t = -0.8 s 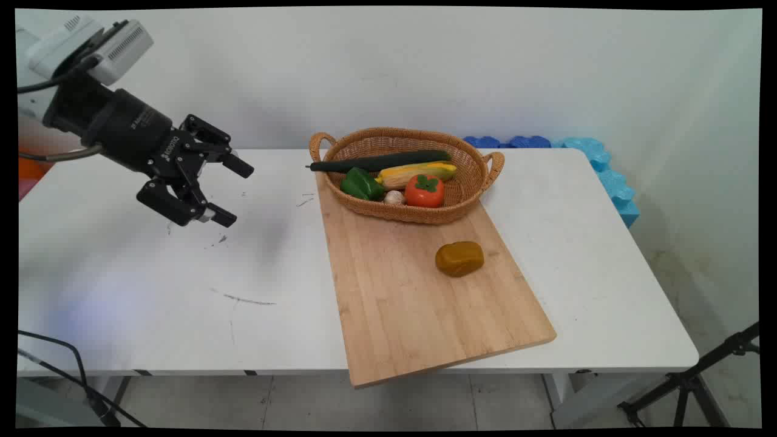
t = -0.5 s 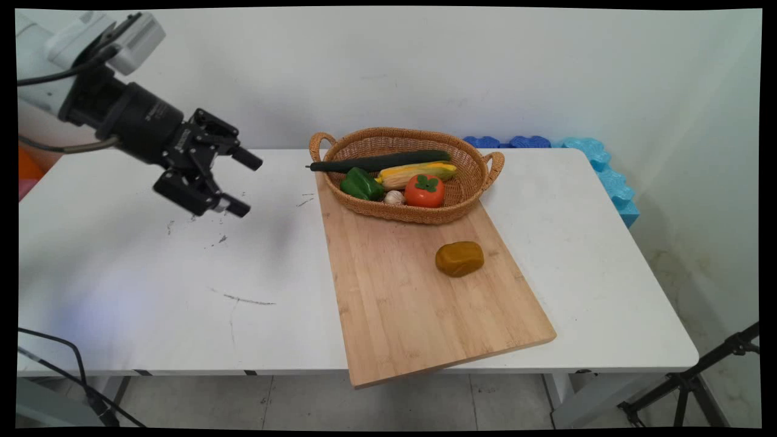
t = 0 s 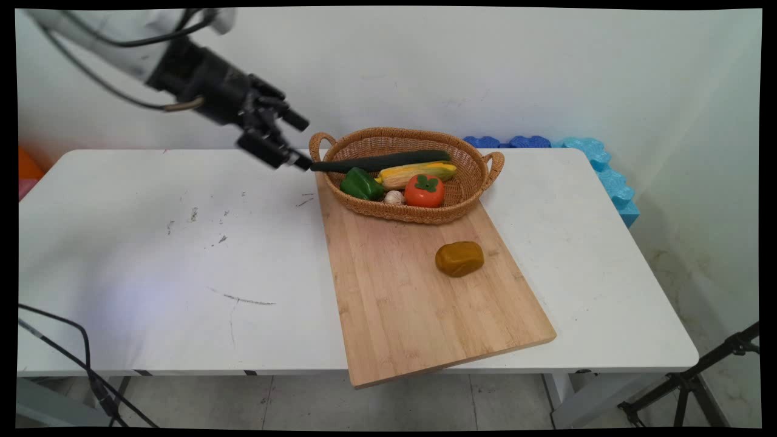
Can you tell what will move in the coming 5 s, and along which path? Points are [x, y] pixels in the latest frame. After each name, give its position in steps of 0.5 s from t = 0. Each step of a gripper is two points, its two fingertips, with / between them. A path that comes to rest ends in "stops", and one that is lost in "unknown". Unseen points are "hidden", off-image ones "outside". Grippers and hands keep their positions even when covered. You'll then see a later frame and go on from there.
black robot gripper: [308, 166]/[306, 126] [358, 132]/[359, 119] [388, 117]/[390, 114] [398, 125]/[400, 120] [399, 141]/[401, 135] [396, 153]/[398, 144] [394, 162]/[395, 151] [393, 165]/[394, 155] [391, 164]/[392, 155] [388, 160]/[389, 153] [386, 150]/[387, 144]

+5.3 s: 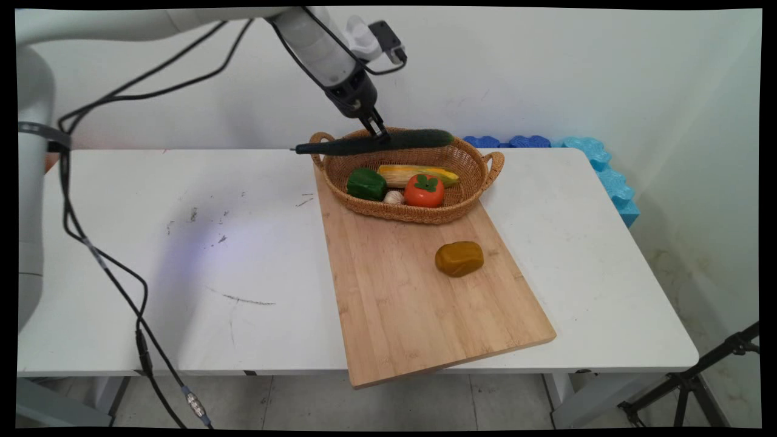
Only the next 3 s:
long dark green cucumber: [375, 143] [369, 150] [373, 187] [380, 232] [389, 273] [410, 291] [418, 295]
black robot gripper: [385, 143]/[386, 137] [377, 151]/[378, 144] [379, 190]/[383, 181] [383, 237]/[391, 226] [391, 280]/[401, 267] [412, 298]/[421, 285] [419, 301]/[427, 288]

